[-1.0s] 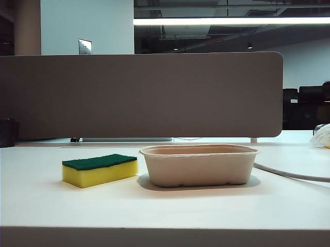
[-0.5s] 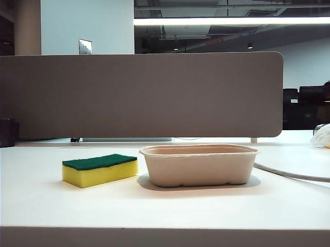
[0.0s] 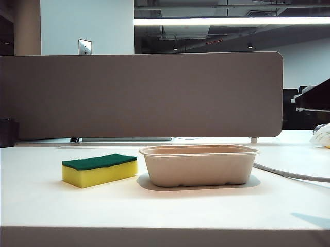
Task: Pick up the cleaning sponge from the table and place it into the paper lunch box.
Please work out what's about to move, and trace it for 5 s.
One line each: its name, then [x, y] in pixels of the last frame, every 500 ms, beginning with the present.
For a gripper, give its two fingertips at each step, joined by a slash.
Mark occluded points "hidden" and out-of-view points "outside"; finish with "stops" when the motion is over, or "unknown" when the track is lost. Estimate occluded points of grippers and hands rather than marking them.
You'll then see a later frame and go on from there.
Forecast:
yellow and green sponge: [100, 170] [100, 170] [100, 170] [100, 170] [100, 170] [102, 164] [114, 109] [187, 127] hidden hidden hidden
robot's left gripper: outside outside outside outside/[22, 35] [79, 130]/[114, 136] [101, 175]/[123, 184] [122, 111]/[125, 111] [189, 106]/[202, 99] [173, 105]/[204, 92] outside outside

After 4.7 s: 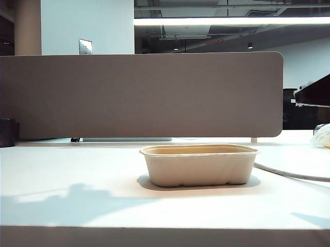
robot's right gripper: [293, 98]/[293, 98] [293, 98]/[293, 98] [293, 98]/[293, 98] [293, 98]/[293, 98] [293, 98]/[293, 98] [293, 98]/[293, 98] [293, 98]/[293, 98] [293, 98]/[293, 98] [293, 98]/[293, 98] [295, 97]/[295, 97] outside

